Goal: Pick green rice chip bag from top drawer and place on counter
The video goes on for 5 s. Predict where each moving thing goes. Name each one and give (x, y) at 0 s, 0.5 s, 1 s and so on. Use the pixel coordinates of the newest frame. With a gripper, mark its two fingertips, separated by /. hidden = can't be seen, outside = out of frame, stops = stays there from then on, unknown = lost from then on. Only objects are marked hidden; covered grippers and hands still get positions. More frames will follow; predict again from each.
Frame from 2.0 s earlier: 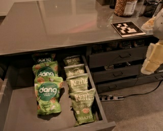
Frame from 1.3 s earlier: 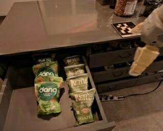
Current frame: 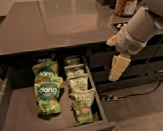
robot gripper with yellow fingers: (112, 80)/(107, 43) (93, 82)/(89, 44) (78, 86)/(78, 49) (66, 91)/(70, 56) (55, 95)/(64, 64) (53, 95)/(61, 65) (52, 95)/(59, 66) (51, 95)/(57, 67) (49, 96)/(55, 68) (47, 94)/(53, 66) (45, 91)/(51, 65)

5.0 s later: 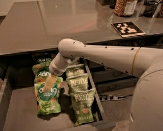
green dang rice chip bag: (48, 95) (48, 95) (48, 95) (48, 97) (48, 99) (47, 101) (47, 102) (47, 102) (48, 98) (49, 94) (51, 93)
robot gripper with yellow fingers: (45, 91)/(51, 65) (45, 92)/(51, 66) (45, 93)/(50, 68) (45, 94)/(50, 70) (45, 92)/(49, 73) (45, 88)/(47, 78) (45, 86)/(46, 82) (45, 86)/(46, 82) (45, 84)/(46, 81) (45, 83)/(46, 79) (46, 81)/(47, 77)

